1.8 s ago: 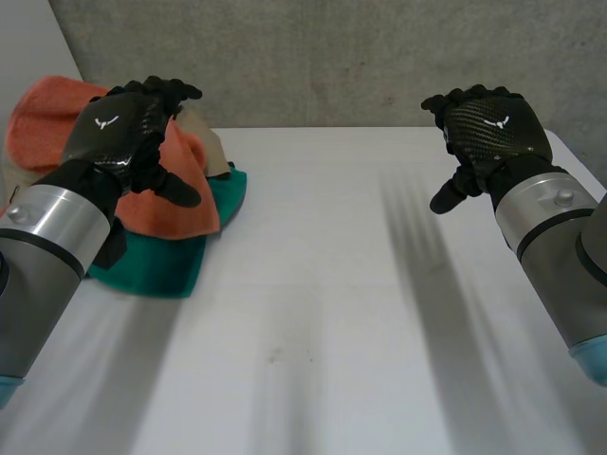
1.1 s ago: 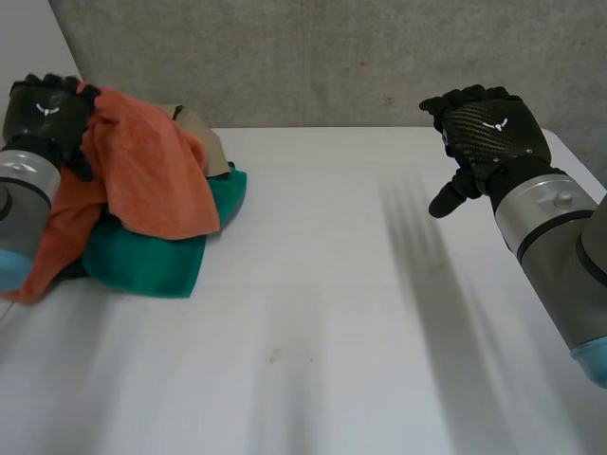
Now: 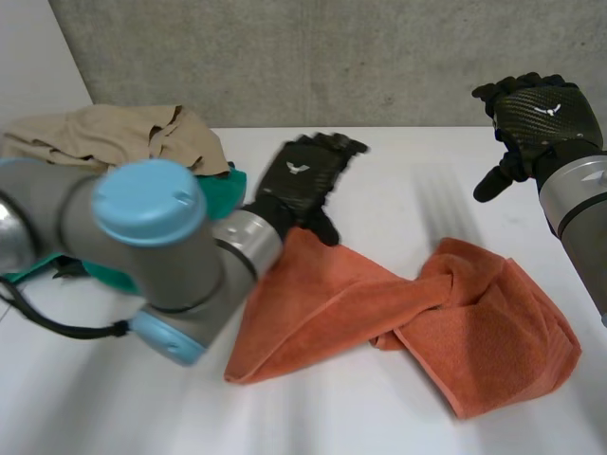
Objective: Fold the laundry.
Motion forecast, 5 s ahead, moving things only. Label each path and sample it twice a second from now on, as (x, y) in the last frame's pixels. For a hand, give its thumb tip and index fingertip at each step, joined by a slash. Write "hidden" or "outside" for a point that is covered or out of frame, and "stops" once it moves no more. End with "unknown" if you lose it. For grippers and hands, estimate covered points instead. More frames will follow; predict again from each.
orange towel: (403, 315) (403, 315) (403, 315) (403, 315) (403, 315) (410, 314) (428, 313) (440, 314) (427, 275) (392, 238) (375, 229)
khaki shorts: (106, 154) (106, 154) (86, 141) (63, 130) (76, 140) stops
green towel: (128, 227) (128, 227) (99, 221) (69, 212) (90, 214) stops
left robot hand: (333, 241)/(365, 149) (250, 228)/(277, 165) (159, 211)/(178, 172) (123, 203)/(139, 155) (207, 282)/(231, 206) (267, 361)/(292, 287) (251, 295)/(271, 241) (237, 260)/(256, 215) (233, 209)/(251, 168) (224, 190)/(239, 153) (211, 199)/(225, 162)
right robot hand: (480, 196)/(475, 93) (460, 294)/(430, 203) (448, 351)/(402, 267) (456, 331)/(412, 245) (491, 314)/(446, 226) (520, 320)/(474, 244) (512, 299)/(479, 250) (497, 284)/(465, 240) (485, 220)/(459, 184) (481, 230)/(465, 208) (492, 252)/(476, 229)

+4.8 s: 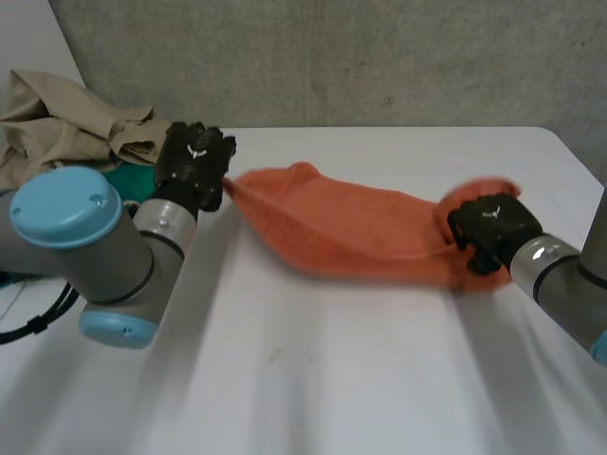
orange towel: (372, 229) (380, 227) (389, 226) (389, 172) (389, 119) (382, 141) (365, 275) (377, 176) (370, 62) (360, 187) (372, 217)
left robot hand: (215, 202)/(229, 166) (204, 195)/(219, 156) (193, 188)/(209, 147) (186, 159)/(200, 120) (180, 129)/(190, 92) (168, 185)/(184, 147) (147, 368)/(182, 324) (197, 131)/(209, 97) (171, 116)/(180, 76) (188, 211)/(198, 178) (173, 240)/(190, 204)
right robot hand: (476, 266)/(460, 243) (517, 231)/(500, 209) (558, 196)/(541, 174) (558, 155)/(544, 131) (559, 115)/(548, 88) (570, 153)/(554, 125) (598, 311)/(564, 284) (566, 128)/(555, 100) (558, 109)/(544, 76) (535, 233)/(524, 208) (543, 264)/(535, 243)

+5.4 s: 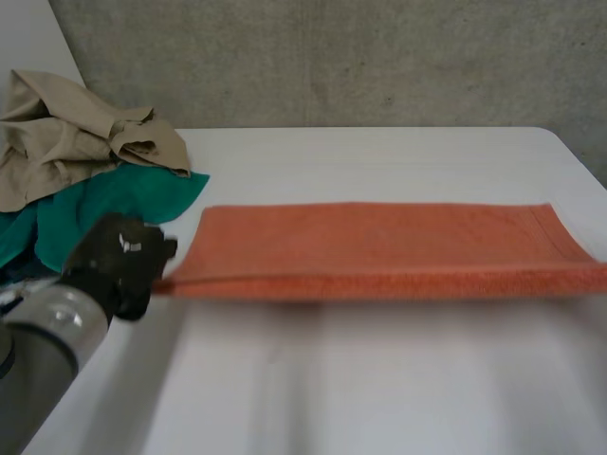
orange towel: (381, 252) (394, 266) (399, 260) (420, 262) (433, 267) (390, 268) (370, 270) (357, 273) (346, 275) stops
left robot hand: (138, 311)/(166, 267) (201, 243)/(216, 209) (223, 226)/(244, 162) (217, 251)/(243, 167) (221, 249)/(248, 162) (234, 245)/(263, 154) (257, 240)/(285, 148) (283, 236)/(309, 141) (304, 252)/(326, 159) (306, 320)/(322, 238) (306, 287)/(345, 196)
right robot hand: outside (582, 231)/(564, 205) (585, 233)/(562, 169) (601, 284)/(573, 215) outside (374, 268)/(318, 207) (376, 267)/(329, 197) (378, 264)/(344, 186) (385, 270)/(361, 188) (404, 302)/(387, 232) (404, 308)/(398, 234)

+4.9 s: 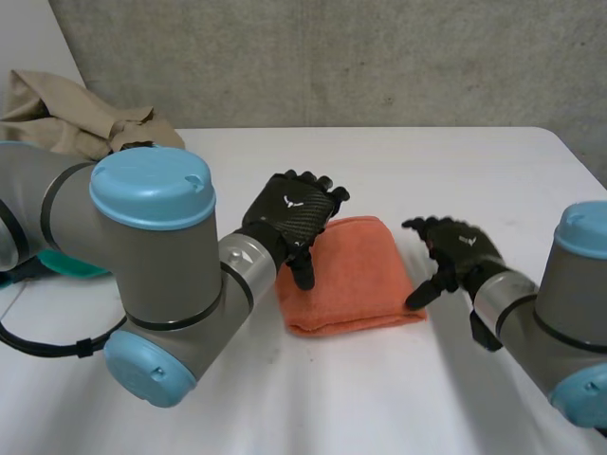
orange towel: (346, 278) (363, 265) (459, 213) (571, 189) (573, 198) stops
khaki shorts: (76, 140) (76, 140) (76, 140) (76, 140) (76, 140) (76, 140) (106, 106) (262, 203) (324, 242) (324, 242) (298, 182)
green towel: (90, 214) (90, 214) (90, 214) (90, 214) (90, 214) (90, 214) (90, 209) (91, 204) stops
left robot hand: (306, 285)/(345, 194) (306, 289)/(346, 199) (319, 276)/(362, 183) (346, 269)/(393, 173) (351, 270)/(399, 171) (70, 130)/(74, 38) (101, 102)/(111, 59) (237, 194)/(268, 108) (297, 312)/(330, 224) (314, 346)/(341, 286) (275, 171)/(290, 128)
right robot hand: (410, 304)/(405, 225) (404, 297)/(397, 246) (477, 209)/(476, 178) outside outside (434, 274)/(390, 185) (449, 301)/(400, 215) (477, 280)/(442, 189) (460, 292)/(425, 206) (447, 311)/(412, 231) (455, 305)/(424, 223)

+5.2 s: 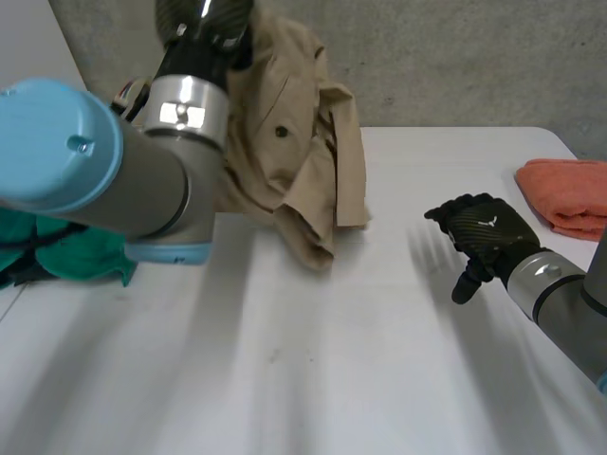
khaki shorts: (280, 142) (334, 289) (341, 281) (348, 273) (356, 265) (389, 220) (372, 268) (360, 281) (359, 281) (349, 243) (333, 145)
left robot hand: (244, 63)/(250, 24) (446, 208)/(493, 112) (380, 238)/(420, 151) (315, 269)/(346, 191) (249, 300)/(272, 230) (280, 213)/(292, 175) (269, 252)/(282, 203) (238, 272)/(258, 192) (239, 308)/(247, 257) (213, 221)/(225, 190) (175, 128)/(193, 95)
right robot hand: (458, 299)/(428, 215) (512, 266)/(496, 183) (467, 257)/(450, 188) (422, 247)/(403, 192) (377, 237)/(357, 197) (461, 177)/(453, 147) (463, 199)/(452, 155) (469, 224)/(447, 140) (425, 287)/(407, 243) (465, 214)/(447, 188) (539, 135)/(514, 109)

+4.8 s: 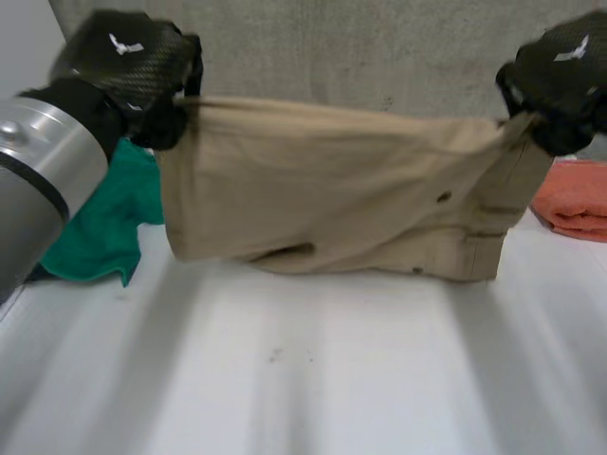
khaki shorts: (343, 188) (318, 81) (324, 136) (337, 283) (347, 285) (343, 258) (334, 257) (394, 261) (351, 273) stops
left robot hand: (175, 128)/(193, 95) outside (237, 279)/(259, 246) (237, 379)/(262, 346) (251, 271)/(268, 242) (264, 197)/(285, 128) (254, 221)/(279, 133) (245, 219)/(270, 121) (251, 207)/(275, 107) (288, 262)/(309, 177) (309, 296)/(329, 219)
right robot hand: (539, 135)/(514, 109) outside (449, 241)/(430, 210) (484, 325)/(456, 297) (481, 284)/(456, 251) (469, 229)/(449, 162) (463, 280)/(445, 238) (491, 230)/(474, 197) (358, 248)/(301, 172) (392, 267)/(358, 192) (413, 278)/(393, 205)

